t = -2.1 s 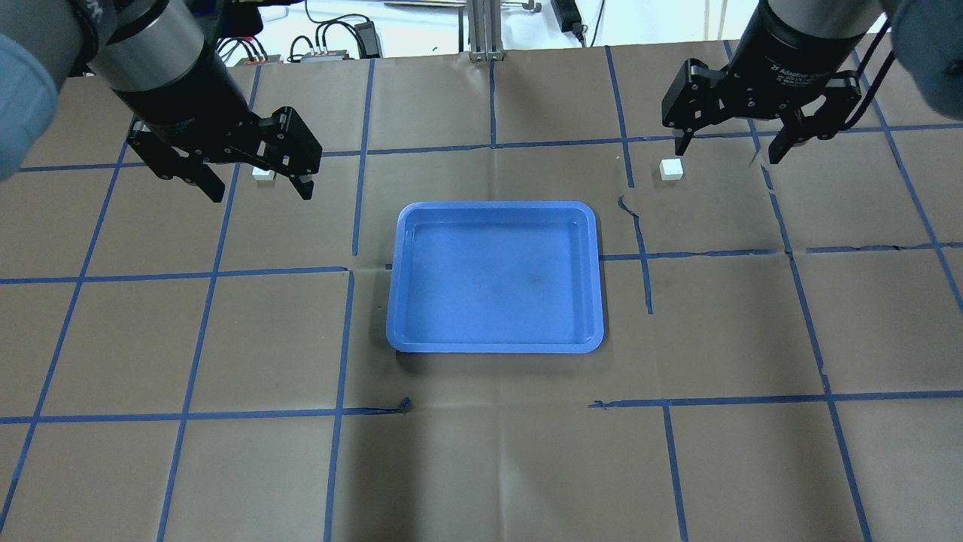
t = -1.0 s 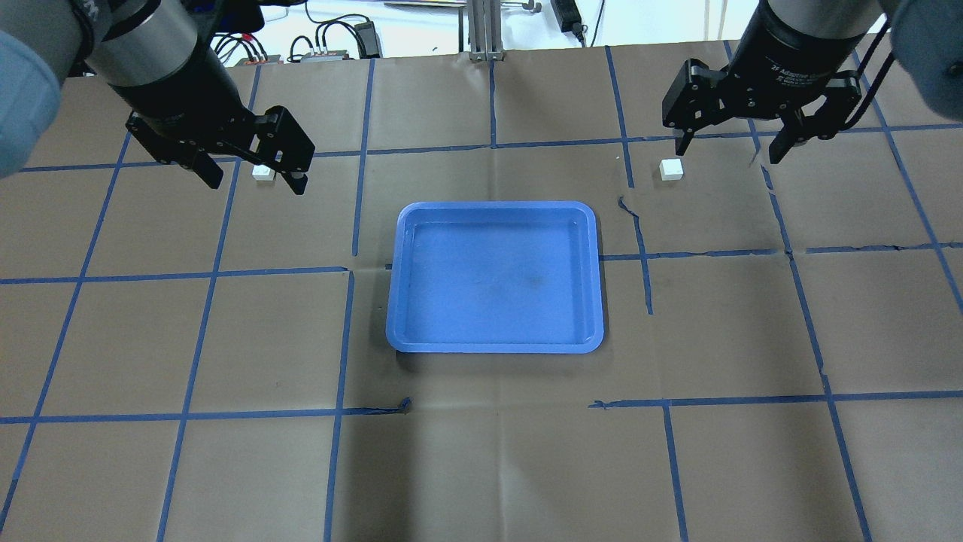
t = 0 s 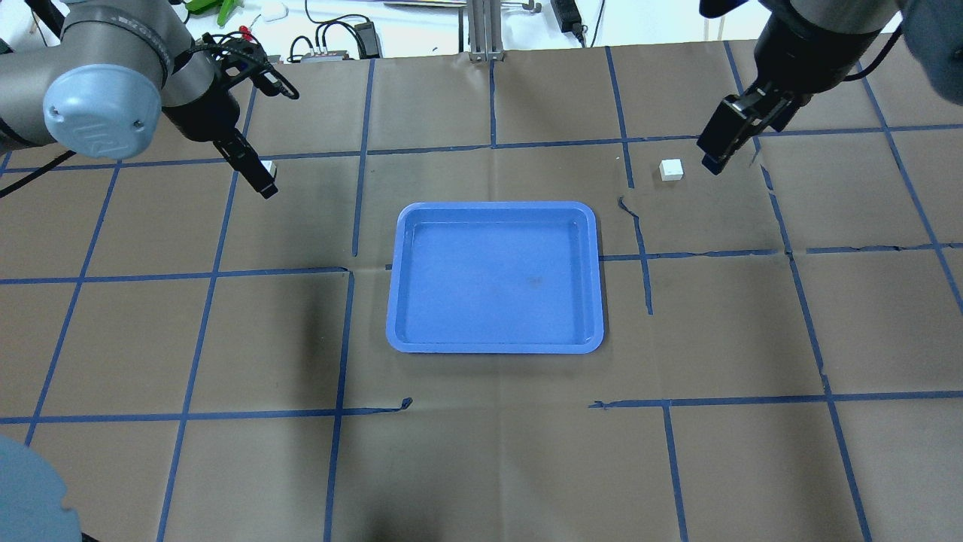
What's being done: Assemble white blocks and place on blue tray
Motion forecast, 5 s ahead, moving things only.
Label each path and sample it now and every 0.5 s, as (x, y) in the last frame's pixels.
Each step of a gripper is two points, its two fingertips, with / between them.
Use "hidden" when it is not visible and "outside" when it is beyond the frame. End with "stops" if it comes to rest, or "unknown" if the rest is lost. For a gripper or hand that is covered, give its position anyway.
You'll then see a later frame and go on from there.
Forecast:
white block: (263, 172) (263, 172) (263, 172) (263, 172) (263, 172) (263, 170) (287, 166) (340, 169) (399, 197) (473, 253) (487, 286)
robot's left gripper: (240, 158)/(272, 192) (250, 149)/(256, 193) (254, 147)/(249, 191) (261, 147)/(254, 189) (265, 157)/(260, 191) (263, 163)/(261, 180) (283, 159)/(280, 175) (359, 168)/(356, 185) (443, 210)/(444, 228) (473, 259)/(476, 277) (488, 282)/(489, 300)
robot's right gripper: (709, 166)/(770, 130) (790, 154)/(802, 95) (799, 125)/(779, 68) (756, 123)/(736, 74) (724, 140)/(711, 95) (710, 162)/(701, 120) (697, 185)/(690, 142) (688, 191)/(682, 148) (685, 193)/(678, 151) (680, 188)/(675, 158) (678, 184)/(675, 162)

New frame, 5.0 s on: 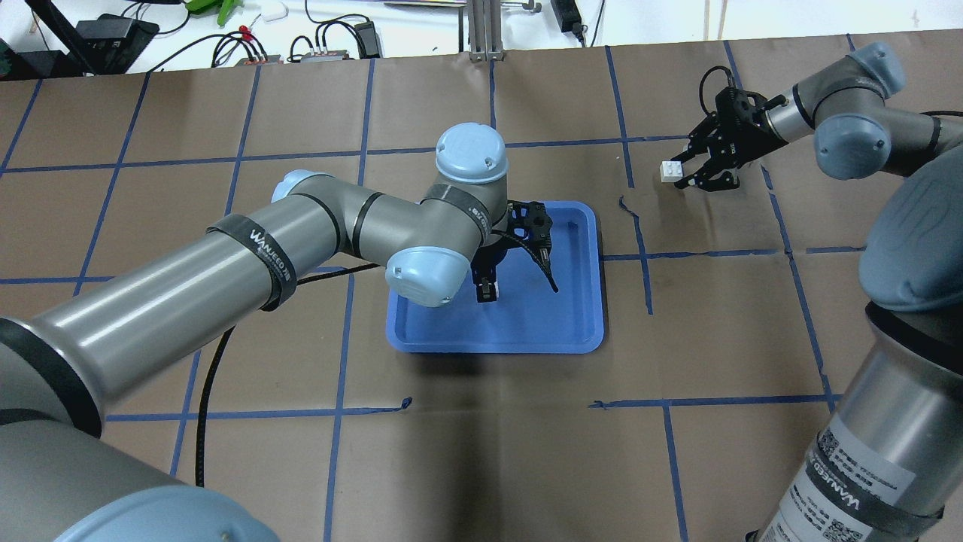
white block: (671, 170) (673, 167) (681, 142) (662, 143) (617, 176) (577, 216) (548, 252) (529, 276) (525, 284) (521, 292) (520, 291)
robot's left gripper: (488, 283)/(490, 301) (490, 283)/(492, 305) (470, 248)/(475, 297) (426, 243)/(434, 300) (333, 216)/(360, 273) (269, 199)/(325, 236) (256, 200)/(329, 217) (254, 190)/(331, 195) stops
robot's right gripper: (678, 183)/(675, 162) (679, 175)/(677, 158) (688, 152)/(686, 135) (674, 147)/(671, 129) (623, 192)/(619, 173) (566, 230)/(564, 211) (542, 271)/(543, 252) (532, 290)/(533, 271) (529, 297)/(529, 278) stops

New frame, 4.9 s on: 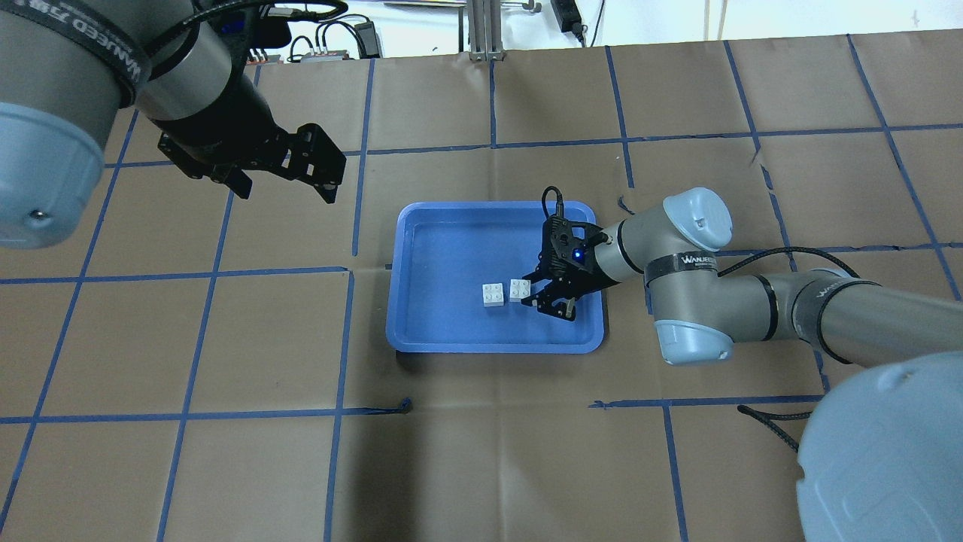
robot's right gripper: (526, 301)/(527, 282) (524, 302)/(525, 283) (520, 302)/(521, 283) (517, 304)/(518, 285) (517, 308)/(518, 283) (521, 316)/(523, 267) (521, 309)/(524, 260) (525, 288)/(533, 238) (548, 253)/(566, 207) (577, 203)/(613, 167) (618, 173)/(682, 161)

